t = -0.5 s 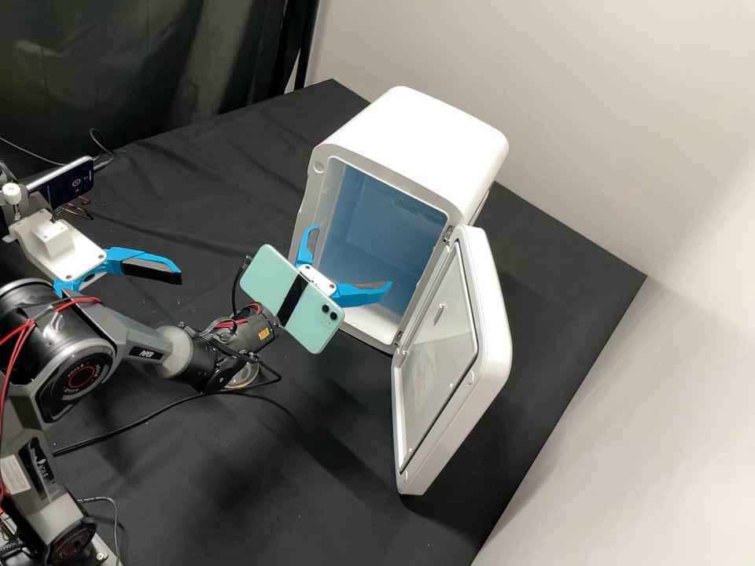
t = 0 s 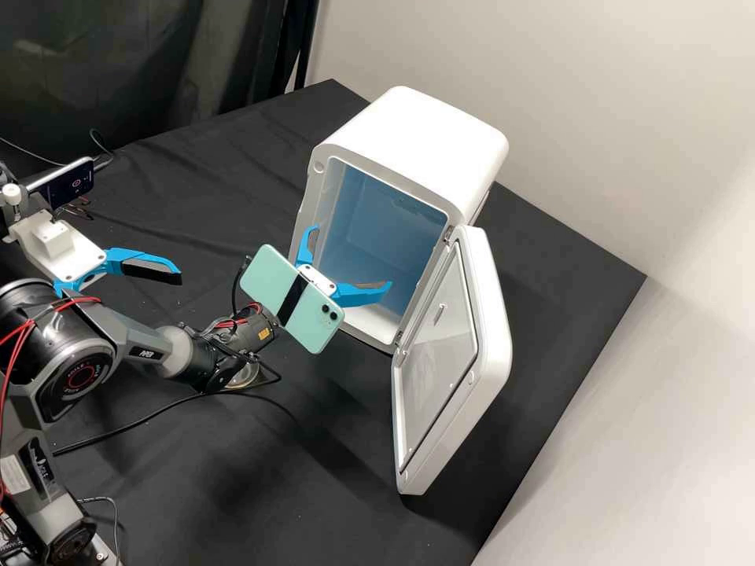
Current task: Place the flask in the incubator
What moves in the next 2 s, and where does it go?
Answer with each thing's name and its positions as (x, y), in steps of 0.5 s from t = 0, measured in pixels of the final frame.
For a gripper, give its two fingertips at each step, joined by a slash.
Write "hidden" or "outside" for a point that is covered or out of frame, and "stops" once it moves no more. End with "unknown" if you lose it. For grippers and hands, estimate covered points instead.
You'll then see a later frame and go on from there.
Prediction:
robot's left gripper: (80, 335)/(172, 270) (75, 337)/(164, 276) (95, 310)/(171, 250) (85, 327)/(163, 271) (67, 339)/(148, 287)

